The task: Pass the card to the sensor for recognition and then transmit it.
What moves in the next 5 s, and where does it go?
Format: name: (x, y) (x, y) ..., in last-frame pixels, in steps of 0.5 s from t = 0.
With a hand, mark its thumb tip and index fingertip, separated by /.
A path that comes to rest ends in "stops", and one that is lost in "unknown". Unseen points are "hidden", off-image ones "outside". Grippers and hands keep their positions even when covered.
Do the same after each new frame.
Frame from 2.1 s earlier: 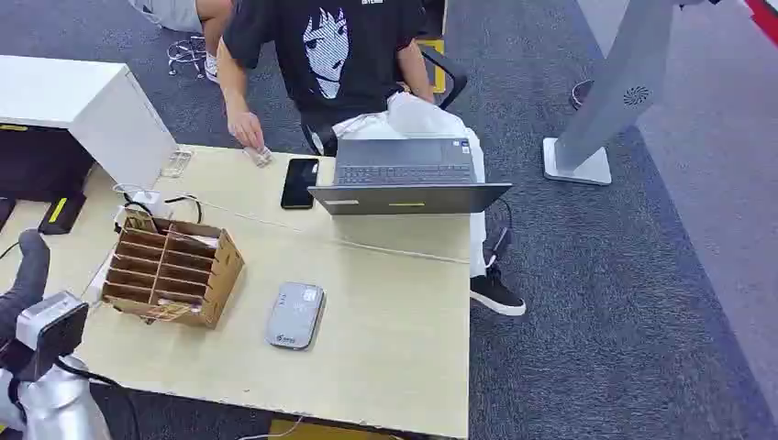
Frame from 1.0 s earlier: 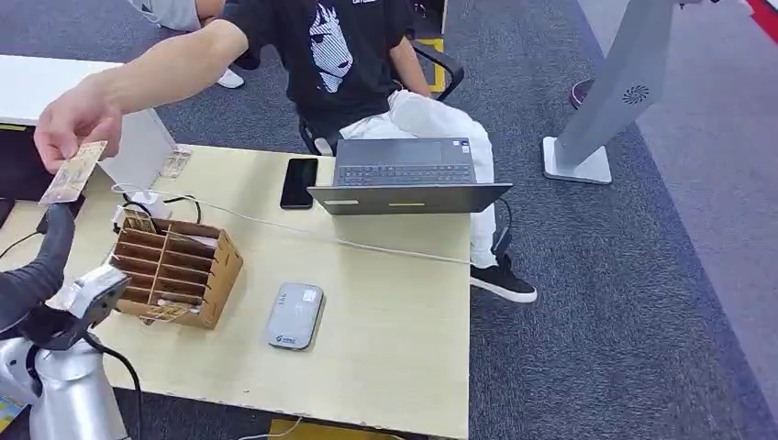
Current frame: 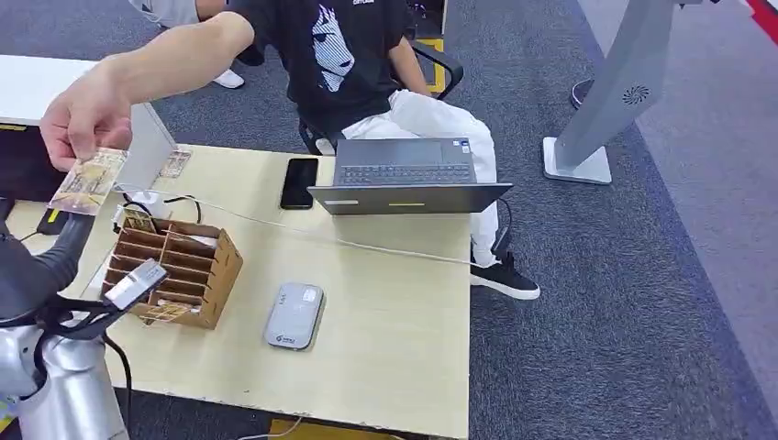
printed beige card: (90, 181) (106, 197) (107, 205) (89, 202) (102, 208) (183, 227) (232, 243) (256, 259) (266, 277) (278, 292) (289, 308)
robot hand: (84, 210)/(0, 188) (104, 221)/(8, 173) (107, 221)/(38, 176) (89, 209)/(87, 199) (108, 210)/(106, 201) (200, 224)/(199, 215) (241, 243)/(242, 234) (250, 264)/(251, 254) (260, 280)/(259, 270) (273, 295)/(273, 285) (286, 310)/(287, 299)
human hand on the left: (85, 156)/(64, 169) (102, 176)/(85, 189) (105, 189)/(91, 200) (120, 183)/(108, 192) (234, 158)/(227, 167) (247, 158)/(240, 166) stops
human hand on the right: outside outside outside outside outside (474, 109)/(489, 118) (445, 123)/(460, 130) stops

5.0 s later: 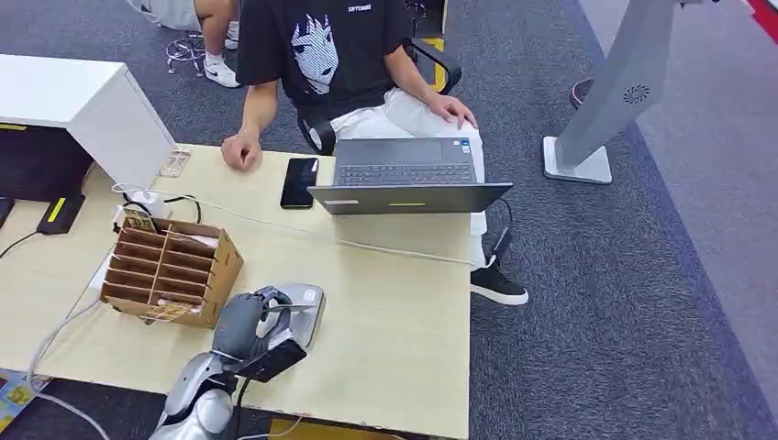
printed beige card: (289, 308) (281, 300) (209, 263) (116, 214) (94, 184) (106, 169) (222, 180) (245, 183) stops
robot hand: (286, 310)/(287, 299) (274, 304)/(276, 294) (207, 271)/(205, 260) (118, 226)/(112, 212) (91, 198)/(86, 182) (84, 193)/(58, 168) (102, 192)/(10, 147) (116, 198)/(38, 133) (128, 205)/(84, 121) (141, 212)/(131, 109) (44, 165)/(22, 104)
human hand on the left: (247, 162)/(239, 168) (247, 162)/(241, 169) (204, 152)/(203, 164) (135, 147)/(144, 164) (87, 174)/(105, 182) (105, 165)/(115, 170) (224, 175)/(209, 183) (247, 178)/(228, 186) stops
human hand on the right: (447, 120)/(461, 128) (449, 120)/(461, 128) (449, 120)/(461, 127) (450, 120)/(463, 126) (454, 118)/(466, 124) (445, 120)/(457, 126) (411, 135)/(423, 140) (400, 138)/(411, 144) (396, 138)/(406, 144) stops

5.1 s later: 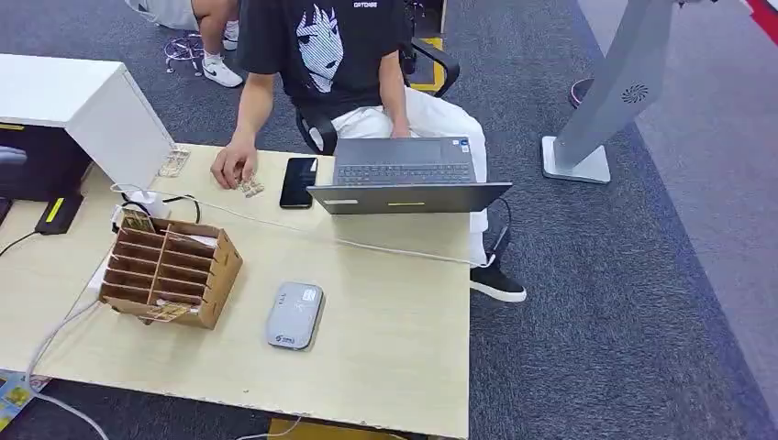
robot hand: (24, 156)/(0, 103) (32, 228)/(41, 159) (63, 293)/(96, 214) (107, 305)/(141, 235) (105, 293)/(134, 222) (80, 260)/(108, 184) (52, 224)/(80, 140) (146, 232)/(166, 161) (187, 245)/(203, 177) (193, 254)/(211, 184) (176, 252)/(197, 185)

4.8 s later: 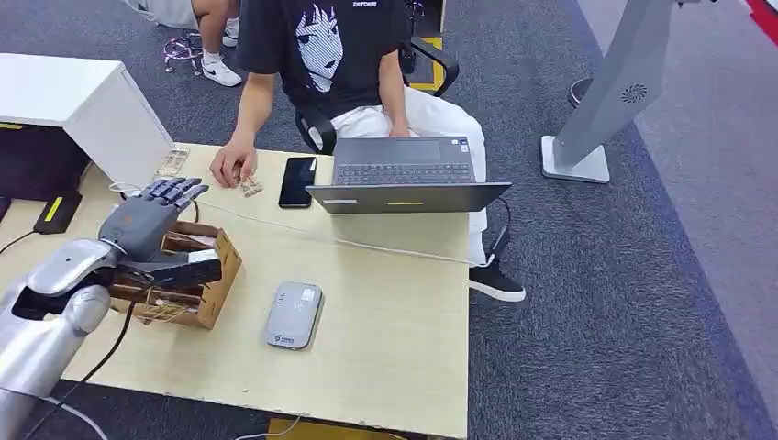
wooden slotted organizer: (171, 271) (171, 271) (171, 271) (171, 271) (171, 271) (171, 271) (156, 286) (130, 310) (114, 326) (135, 310) (157, 293)
printed beige card: (186, 239) (186, 239) (186, 239) (186, 239) (186, 239) (186, 239) (167, 250) (137, 269) (108, 275) (86, 236) (65, 196)
printed brown card: (153, 312) (153, 312) (153, 312) (153, 312) (153, 312) (153, 312) (134, 330) (102, 359) (79, 379) (92, 362) (105, 345)
robot hand: (185, 256)/(207, 187) (164, 246)/(182, 181) (167, 247)/(188, 183) (169, 251)/(192, 188) (170, 253)/(192, 193) (171, 255)/(192, 196) (152, 263)/(169, 215) (119, 275)/(130, 246) (87, 277)/(95, 262) (63, 239)/(70, 224) (39, 200)/(46, 186)
human hand on the left: (244, 177)/(232, 186) (244, 177)/(232, 186) (244, 177)/(232, 186) (244, 177)/(232, 186) (244, 177)/(232, 186) (244, 177)/(232, 186) (243, 178)/(231, 187) (242, 179)/(230, 188) (229, 178)/(218, 188) (168, 166)/(162, 189) (108, 155)/(107, 189)

